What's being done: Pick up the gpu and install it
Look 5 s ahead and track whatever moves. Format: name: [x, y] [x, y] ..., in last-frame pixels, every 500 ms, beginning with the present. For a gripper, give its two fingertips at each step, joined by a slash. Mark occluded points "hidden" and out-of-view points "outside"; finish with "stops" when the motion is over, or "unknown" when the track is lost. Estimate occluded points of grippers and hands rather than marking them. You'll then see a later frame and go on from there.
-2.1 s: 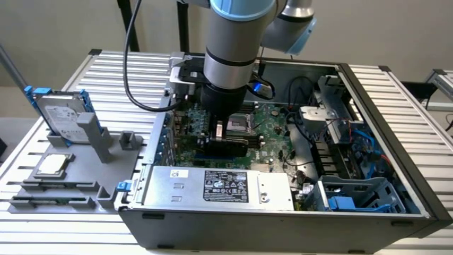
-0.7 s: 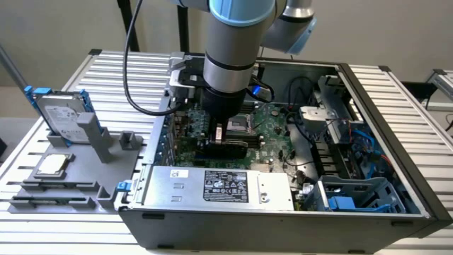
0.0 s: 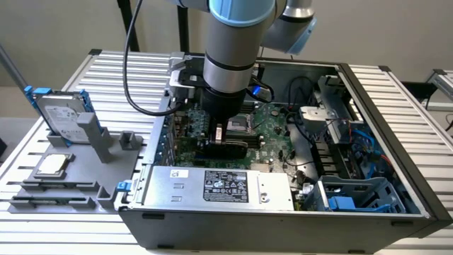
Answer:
gripper: [213, 145]/[213, 151] [213, 145]/[213, 151] [213, 145]/[212, 152] [212, 145]/[212, 152] [212, 139]/[212, 149] [213, 132]/[212, 141] [213, 129]/[212, 137] [212, 132]/[212, 132] [208, 132]/[208, 132] [203, 132]/[203, 132] [196, 131]/[196, 131]

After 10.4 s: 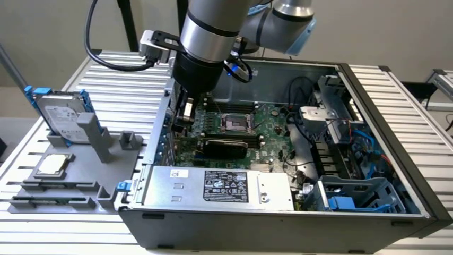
gripper: [177, 129]/[177, 130] [177, 129]/[177, 130] [177, 128]/[177, 129] [176, 128]/[176, 128] [176, 128]/[176, 128] [175, 128]/[175, 128] [175, 129]/[175, 129] [175, 129]/[175, 129] [175, 126]/[175, 126] [180, 126]/[179, 126] [188, 128]/[188, 128]

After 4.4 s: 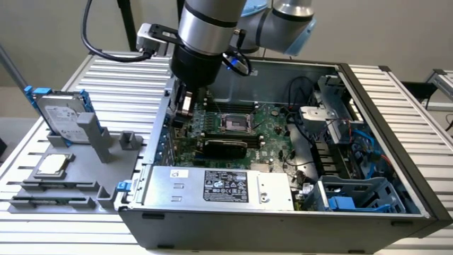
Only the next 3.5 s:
gripper: [178, 126]/[178, 126] [186, 127]/[186, 128] [194, 128]/[194, 129] [203, 129]/[203, 129] [210, 129]/[210, 129] [217, 124]/[217, 124] [225, 118]/[225, 118] [227, 117]/[227, 117]

